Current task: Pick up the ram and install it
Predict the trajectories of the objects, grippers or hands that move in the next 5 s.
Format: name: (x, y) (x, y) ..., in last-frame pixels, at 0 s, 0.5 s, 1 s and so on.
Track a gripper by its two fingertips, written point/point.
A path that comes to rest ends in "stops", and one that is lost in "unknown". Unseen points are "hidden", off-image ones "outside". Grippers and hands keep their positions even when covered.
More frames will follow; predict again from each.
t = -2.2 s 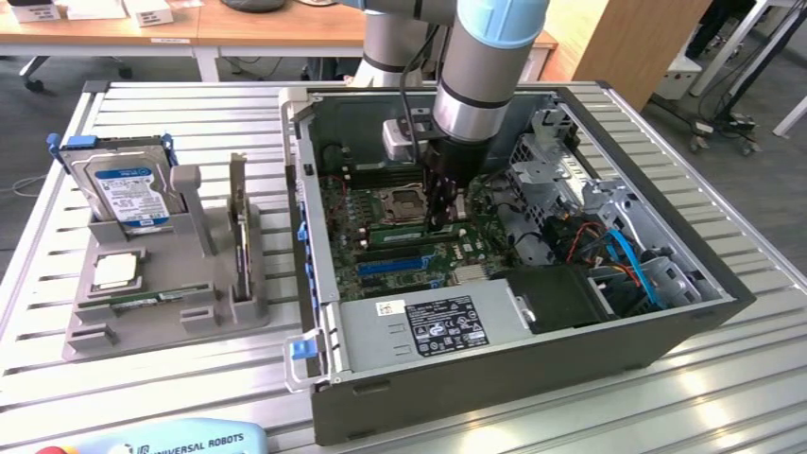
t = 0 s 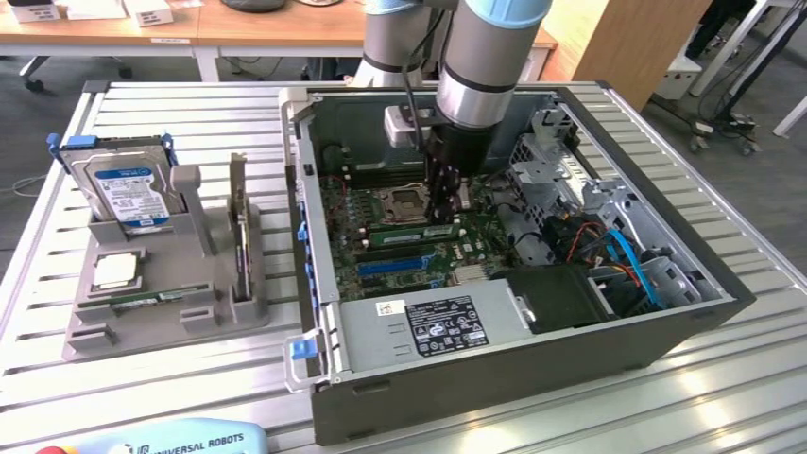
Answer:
gripper: (433, 218)/(435, 223) (434, 213)/(436, 218) (435, 209)/(437, 214) (436, 206)/(438, 211) stops

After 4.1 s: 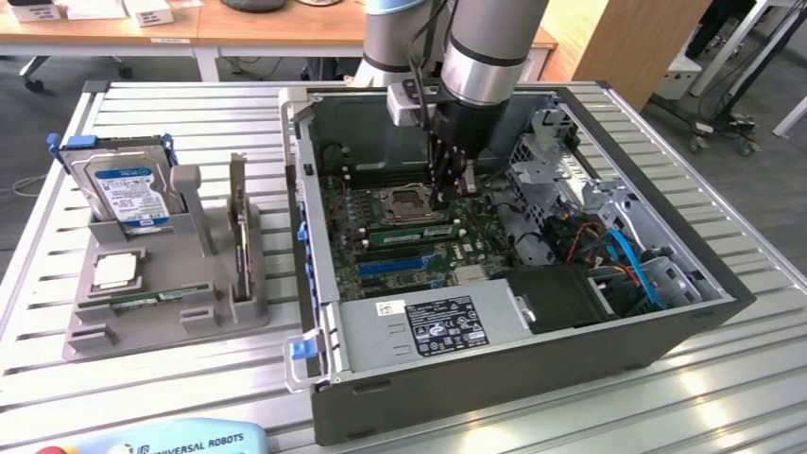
gripper: (437, 207)/(437, 207) (438, 207)/(438, 207) (443, 207)/(443, 207) (450, 206)/(450, 206) (457, 206)/(457, 206) (462, 205)/(462, 205) (462, 205)/(462, 206) (462, 208)/(462, 208) (461, 210)/(461, 210) stops

